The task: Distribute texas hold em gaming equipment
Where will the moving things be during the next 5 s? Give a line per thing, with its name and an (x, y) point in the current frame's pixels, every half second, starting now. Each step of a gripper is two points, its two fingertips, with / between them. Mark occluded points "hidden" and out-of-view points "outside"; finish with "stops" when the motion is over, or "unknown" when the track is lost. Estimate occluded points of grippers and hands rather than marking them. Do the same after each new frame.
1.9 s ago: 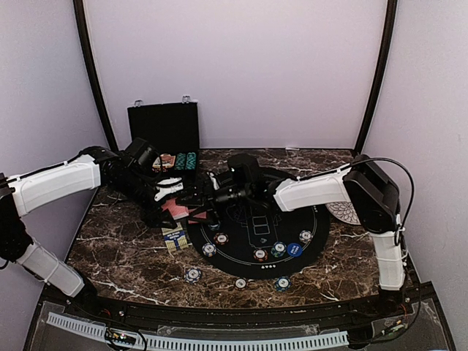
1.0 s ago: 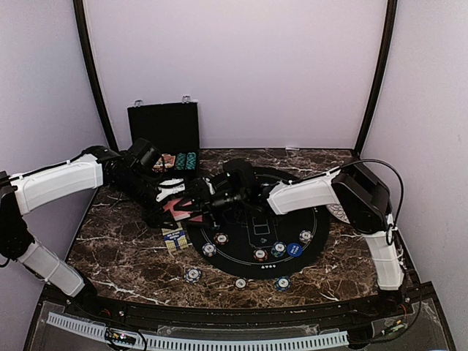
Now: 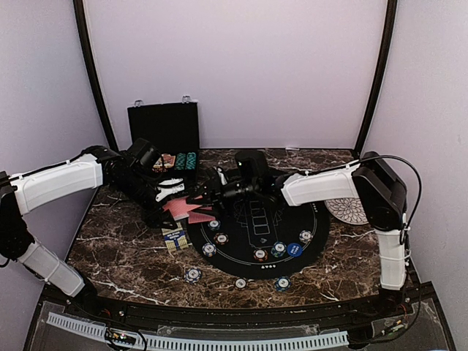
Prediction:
red-backed playing card: (183, 206) (201, 194) (222, 180) (254, 161) (257, 174) (259, 179) (257, 179) (254, 178) hidden hidden (254, 178)
right gripper: (186, 200)/(190, 211) (204, 189)/(206, 195) (224, 178)/(225, 180) (255, 161)/(256, 162) (258, 171)/(259, 174) (260, 176)/(262, 179) (265, 168)/(274, 174) (250, 171)/(264, 182) (204, 196)/(217, 210) (187, 204)/(199, 219) (178, 204)/(190, 219)

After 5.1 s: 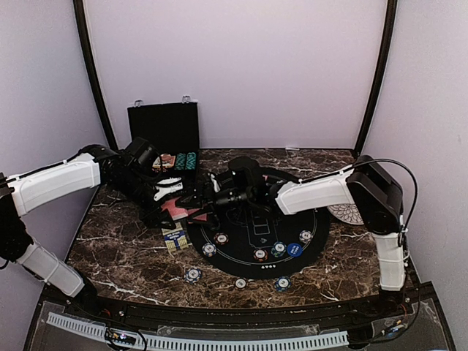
red-backed playing card: (174, 208) (175, 207) (176, 208) (180, 208) (182, 207) (190, 207) (221, 210) (240, 219) (259, 229) (268, 234) (268, 235)
right gripper: (175, 203)/(187, 219) (170, 207)/(181, 220) (175, 207)/(186, 219) (182, 205)/(191, 215) (187, 202)/(193, 211) (196, 204)/(198, 207) (228, 205)/(230, 208) (247, 213)/(248, 216) (266, 220)/(267, 223) (268, 212)/(275, 220) (230, 203)/(243, 216)

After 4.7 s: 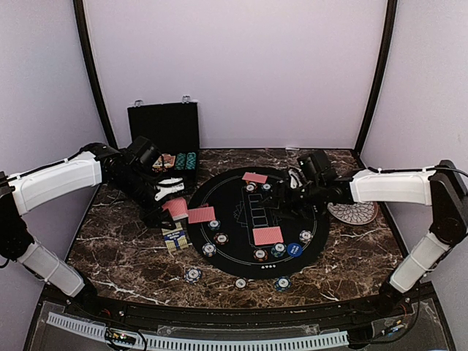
red-backed playing card: (175, 207) (175, 207) (175, 207) (175, 207) (176, 207) (176, 208) (180, 208) (184, 207) (185, 206) (201, 194) (209, 195)
right gripper: (261, 202)/(273, 214) (201, 205)/(215, 219) (185, 208)/(197, 221) (176, 208)/(189, 222) (173, 207)/(184, 221) (170, 208)/(180, 221) (181, 207)/(189, 218) (186, 203)/(195, 213) (190, 206)/(193, 210) (207, 193)/(209, 196) (214, 194)/(215, 197)

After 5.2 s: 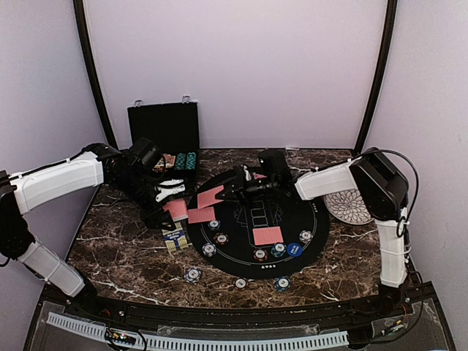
red-backed playing card: (211, 197) (205, 201) (205, 210) stops
right gripper: (216, 195)/(217, 198) (208, 199)/(210, 201) (206, 204)/(207, 206) (216, 197)/(222, 208) (211, 205)/(222, 212) (207, 205)/(221, 212) (202, 207)/(219, 213) (204, 203)/(219, 212) (197, 203)/(210, 215) (181, 208)/(193, 221) (171, 209)/(184, 223)

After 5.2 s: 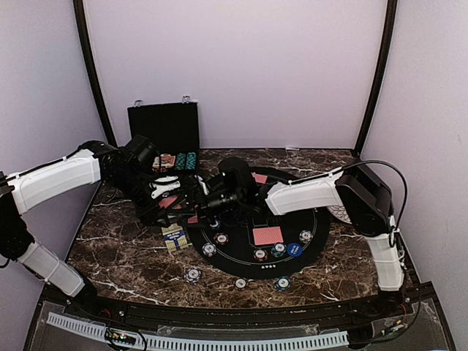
red-backed playing card: (172, 204) (174, 206) (175, 207) (175, 206) (176, 207) (179, 207) (182, 206) (184, 205) (203, 189) (243, 166) (260, 163)
right gripper: (166, 210)/(179, 224) (174, 208)/(184, 222) (178, 204)/(187, 219) (170, 203)/(182, 219) (173, 206)/(182, 220) (179, 205)/(187, 217) (185, 202)/(193, 212) (190, 201)/(195, 206) (210, 184)/(212, 187) (249, 161)/(251, 164) (265, 155)/(269, 158)

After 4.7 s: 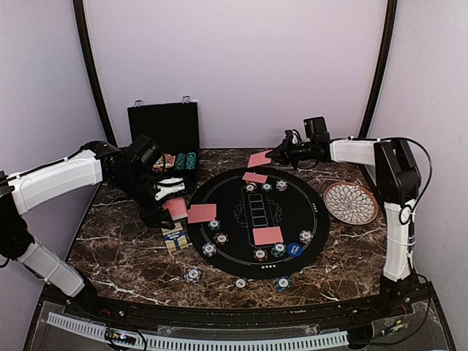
red-backed playing card: (260, 159) (260, 166) (261, 173) (261, 178) hidden hidden (261, 178) stops
right gripper: (265, 154)/(267, 156) (264, 155)/(270, 160) (263, 156)/(273, 163) (255, 162)/(268, 170) (215, 189)/(229, 200) (186, 209)/(199, 221) (181, 207)/(191, 219) (173, 204)/(184, 218) (170, 204)/(180, 218) (175, 202)/(185, 215) (183, 200)/(192, 212)

